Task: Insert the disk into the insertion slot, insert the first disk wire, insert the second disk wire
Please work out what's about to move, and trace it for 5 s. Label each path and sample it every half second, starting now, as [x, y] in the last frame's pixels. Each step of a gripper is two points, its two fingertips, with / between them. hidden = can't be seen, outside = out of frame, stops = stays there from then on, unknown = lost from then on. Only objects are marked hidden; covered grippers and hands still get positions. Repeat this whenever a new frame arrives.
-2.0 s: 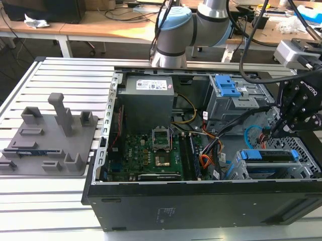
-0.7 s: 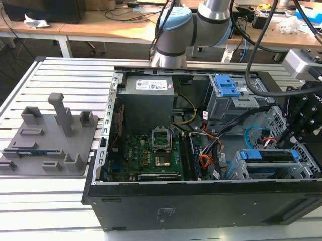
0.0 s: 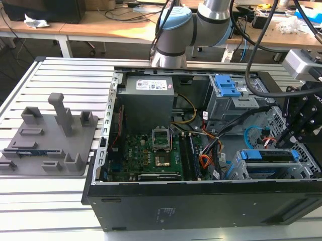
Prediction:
gripper: [282, 141]/[283, 144] [282, 142]/[283, 144] [282, 143]/[283, 145] [282, 144]/[283, 147] [282, 144]/[283, 147] [282, 144]/[283, 147] [281, 145]/[283, 148] [281, 145]/[282, 148] [279, 147]/[280, 151] [282, 129]/[294, 148] [285, 126]/[296, 145]

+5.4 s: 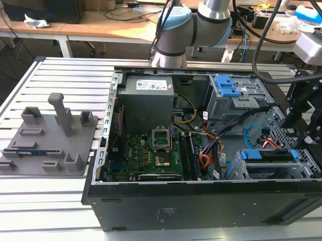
gripper: [285, 126]/[297, 145] [285, 126]/[297, 145] [285, 126]/[297, 145] [285, 125]/[297, 144] [281, 121]/[294, 136] [271, 118]/[282, 132] [269, 125]/[275, 131] [266, 127]/[271, 132] [263, 123]/[267, 127] [263, 125]/[268, 130] [262, 126]/[267, 131]

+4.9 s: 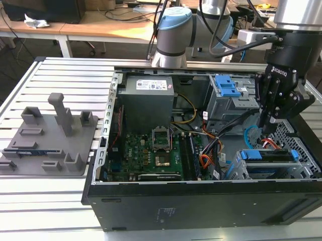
gripper: [262, 126]/[267, 131] [262, 127]/[267, 132] [263, 128]/[268, 132] [262, 128]/[267, 132] [262, 128]/[267, 133] [263, 130]/[265, 132] [263, 130]/[265, 132] [268, 131]/[270, 132] [270, 130]/[272, 131] [267, 127]/[268, 129] [265, 126]/[267, 128]

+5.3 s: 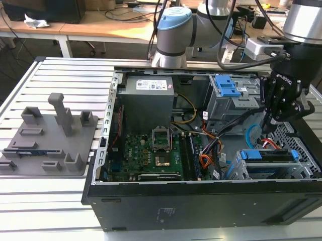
blue SATA data cable: [252, 133] [253, 134] [253, 135] [253, 136] [254, 136] [254, 136] [254, 136] [254, 136] [254, 137] [256, 137] [257, 137]
gripper: [265, 127]/[267, 129] [267, 131]/[269, 133] [268, 133]/[269, 135] [269, 136]/[270, 138] [268, 137]/[270, 139] [268, 138]/[270, 140] [268, 137]/[270, 140] [268, 138]/[270, 141] [269, 139]/[270, 141] stops

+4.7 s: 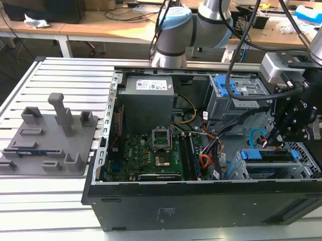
gripper: [271, 139]/[272, 142] [272, 141]/[273, 144] [272, 143]/[273, 145] [273, 143]/[274, 146] [273, 144]/[274, 147] [273, 144]/[274, 147] [274, 145]/[275, 148] [273, 146]/[275, 149] [272, 147]/[274, 150] [273, 146]/[274, 149] [274, 144]/[275, 146]

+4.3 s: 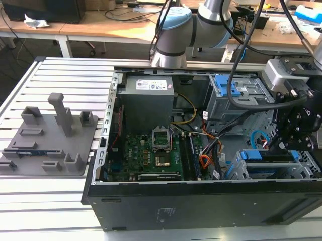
gripper: [273, 146]/[274, 149] [274, 144]/[275, 147] [274, 144]/[275, 146] [274, 144]/[275, 146] [274, 144]/[275, 147] [273, 144]/[274, 147] [273, 145]/[274, 148] [272, 147]/[274, 149] [272, 149]/[273, 152] [273, 142]/[277, 151] [281, 130]/[287, 141]

